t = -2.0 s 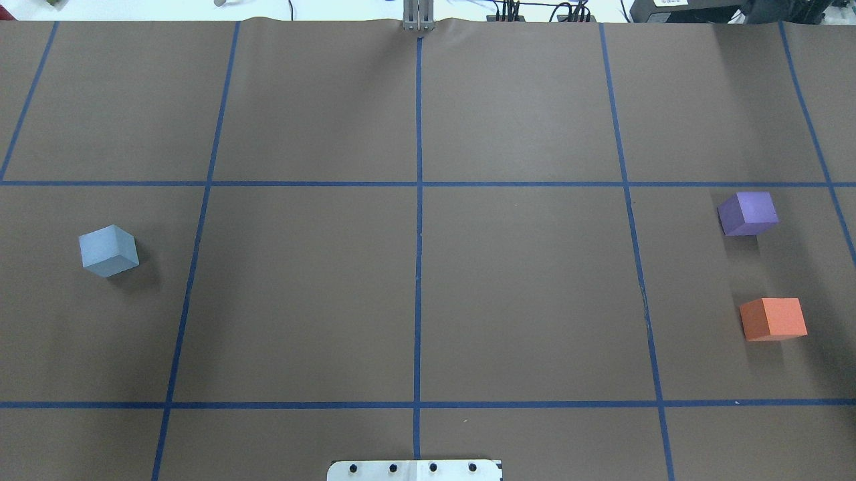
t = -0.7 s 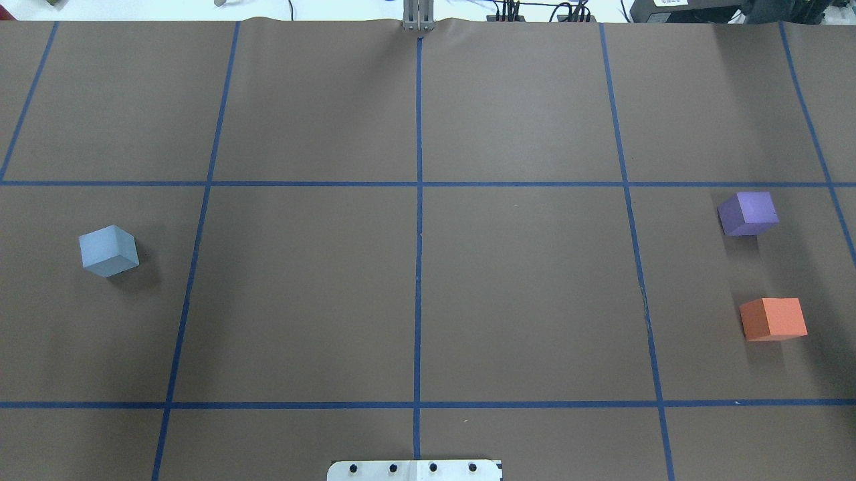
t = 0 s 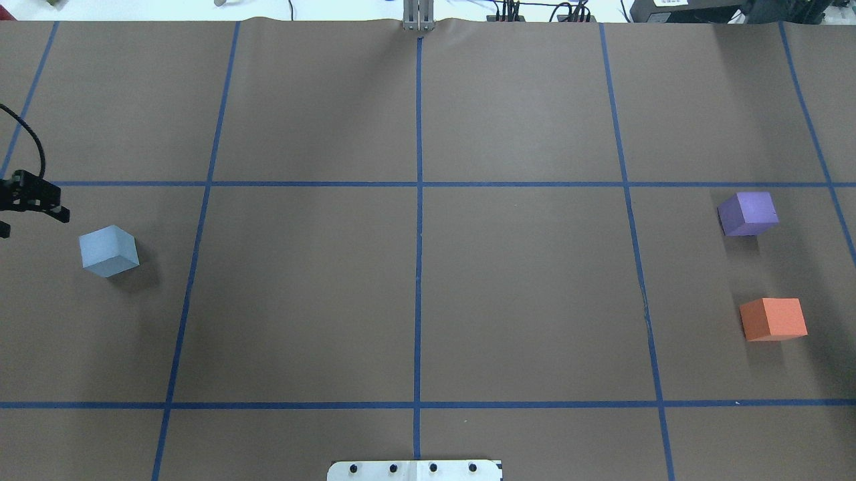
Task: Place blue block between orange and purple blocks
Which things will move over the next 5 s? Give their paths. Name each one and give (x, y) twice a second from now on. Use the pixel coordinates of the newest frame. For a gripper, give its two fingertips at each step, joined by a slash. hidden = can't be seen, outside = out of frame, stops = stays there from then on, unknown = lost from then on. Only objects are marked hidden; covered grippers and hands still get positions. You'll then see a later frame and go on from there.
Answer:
light blue block: (108, 251) (108, 251) (108, 251) (108, 251) (137, 243) (184, 231) (329, 236) (451, 250) (509, 260) hidden hidden
robot's left gripper: (8, 233)/(64, 219) (54, 264)/(109, 245) (70, 257)/(123, 240) (82, 261)/(133, 245) (95, 264)/(140, 251) (170, 236)/(202, 229) (315, 242)/(350, 241) (438, 251)/(471, 253) (501, 266)/(534, 270) (517, 270)/(549, 272) (516, 270)/(557, 272)

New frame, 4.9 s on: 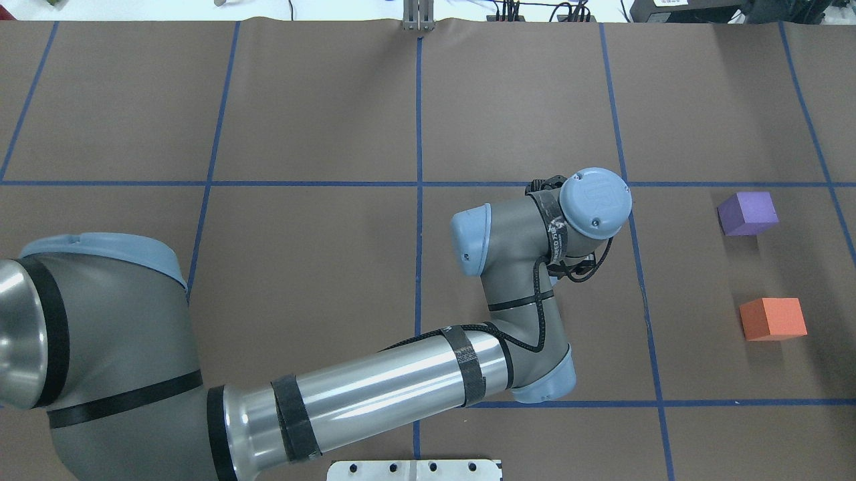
light blue block: hidden hidden (535, 267) (535, 267) (535, 267) (535, 267) (535, 267) (535, 267) (535, 267) (562, 256) (656, 246)
robot's left gripper: (515, 271)/(556, 273) (526, 258)/(581, 260) (463, 202)/(521, 199) (344, 163)/(400, 163) (277, 147)/(331, 151) (272, 150)/(326, 154) (271, 151)/(325, 155) stops
robot's right gripper: outside outside (832, 191)/outside (672, 188)/(715, 200) (565, 225)/(610, 236) (526, 242)/(574, 250) (518, 265)/(565, 271) (511, 271)/(559, 276) (514, 268)/(553, 271) (522, 258)/(554, 261) (634, 241)/(667, 242)

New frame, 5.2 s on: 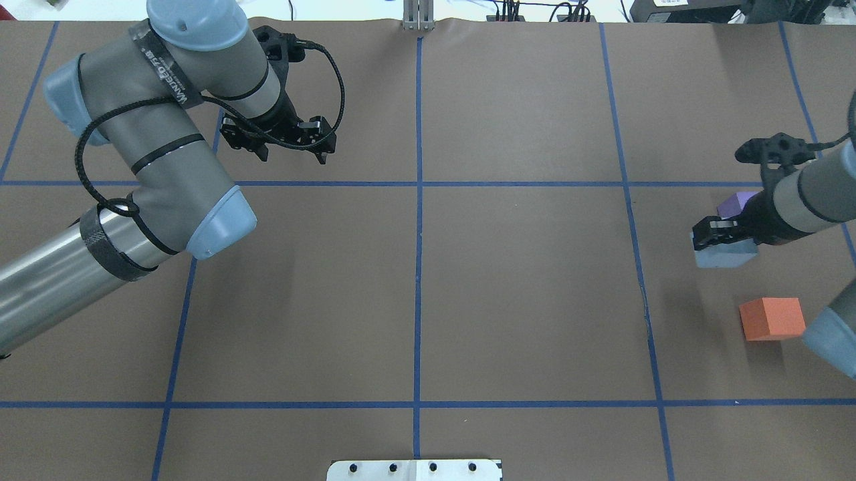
light blue block: (724, 247) (783, 269) (786, 272) (779, 269) (771, 266) (765, 266) (760, 266) stops
robot's right gripper: (697, 245)/(732, 245) (758, 268)/(791, 267) (762, 271)/(794, 271) (752, 265)/(784, 265) (748, 263)/(780, 263) (743, 266)/(774, 265) (737, 266)/(767, 264) (733, 263)/(763, 262) (735, 262)/(765, 261) (735, 261)/(766, 260) (732, 260)/(773, 259)

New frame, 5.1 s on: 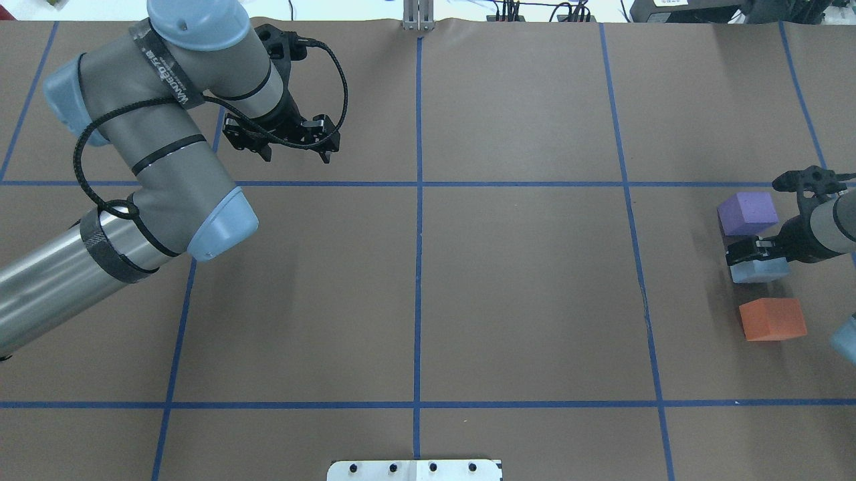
robot's left gripper: (272, 156)/(326, 158) (272, 155)/(326, 157) (267, 150)/(322, 152) (133, 146)/(189, 157) outside outside outside outside outside outside outside
robot's right gripper: (731, 260)/(776, 258) (732, 257)/(779, 255) (767, 239)/(815, 239) outside outside outside outside outside outside outside outside

